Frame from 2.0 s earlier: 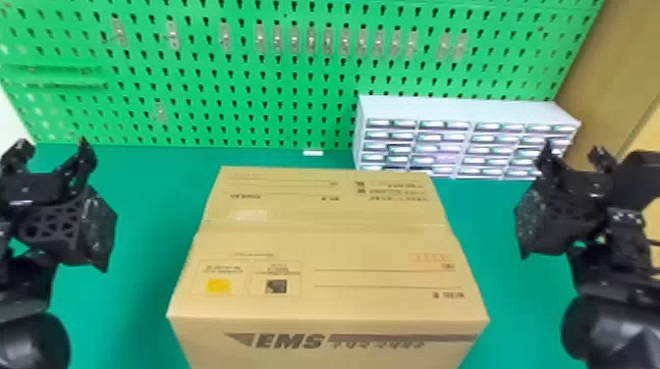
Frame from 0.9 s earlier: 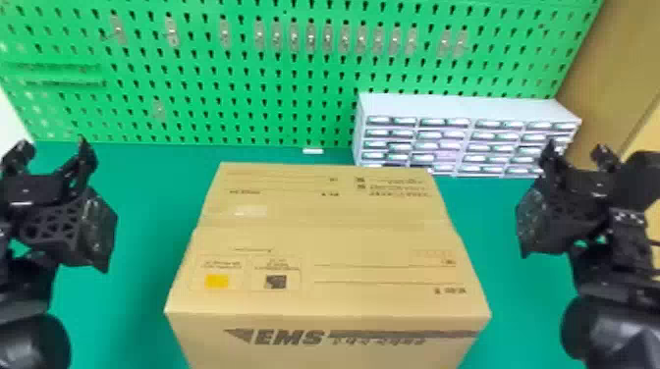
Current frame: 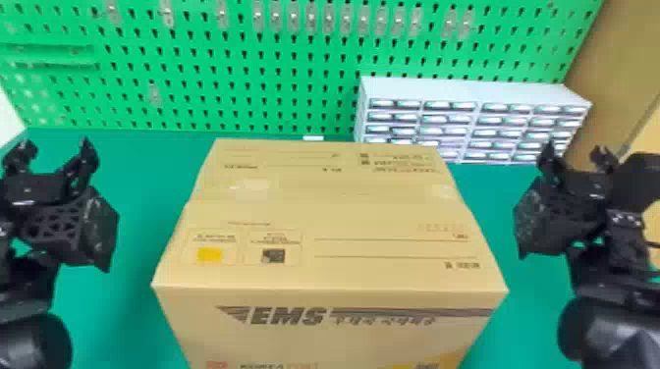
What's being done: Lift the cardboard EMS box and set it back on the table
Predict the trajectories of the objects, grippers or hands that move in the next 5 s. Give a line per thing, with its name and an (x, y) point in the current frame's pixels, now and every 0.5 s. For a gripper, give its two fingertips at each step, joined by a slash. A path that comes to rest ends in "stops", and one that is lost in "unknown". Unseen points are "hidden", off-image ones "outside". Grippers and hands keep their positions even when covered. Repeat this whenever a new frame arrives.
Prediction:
cardboard EMS box: (329, 261) (330, 249) (330, 249) (330, 249) (330, 249) (330, 249) (315, 248) (292, 245) stops
left gripper: (28, 141)/(87, 138) (28, 141)/(87, 138) (23, 142)/(80, 138) (35, 159)/(91, 154) (46, 162)/(99, 158) (63, 156)/(114, 155) (90, 149)/(140, 149) (98, 147)/(146, 148) (104, 148)/(153, 149) stops
right gripper: (548, 142)/(597, 147) (546, 142)/(595, 147) (551, 145)/(600, 152) (545, 171)/(592, 177) (531, 176)/(576, 183) (504, 166)/(547, 171) (467, 159)/(508, 164) (441, 157)/(478, 161) stops

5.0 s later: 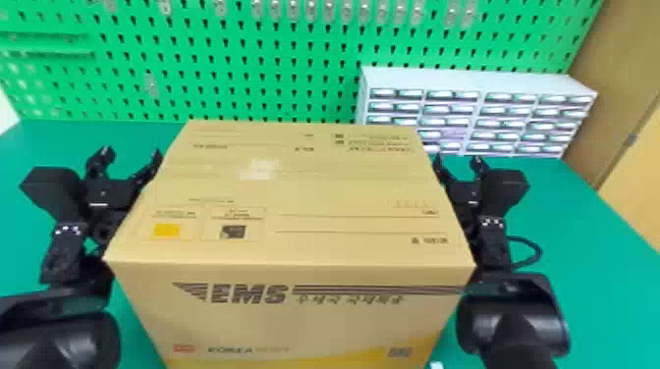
cardboard EMS box: (294, 243) (278, 222) (273, 206) (273, 206) (273, 208) (274, 209) (277, 220) (282, 237) (285, 243) (289, 248) (288, 248)
left gripper: (108, 146)/(158, 148) (75, 124)/(129, 124) (60, 107)/(115, 107) (60, 107)/(115, 107) (59, 107)/(115, 106) (58, 107)/(114, 106) (65, 115)/(120, 114) (73, 132)/(126, 131) (67, 147)/(120, 145) (62, 163)/(113, 160) (11, 163)/(68, 158)
right gripper: (437, 154)/(475, 157) (432, 123)/(472, 124) (436, 103)/(477, 102) (436, 103)/(477, 102) (436, 103)/(477, 102) (436, 103)/(477, 102) (435, 114)/(476, 114) (437, 138)/(476, 139) (444, 155)/(482, 155) (451, 172)/(489, 172) (513, 171)/(554, 175)

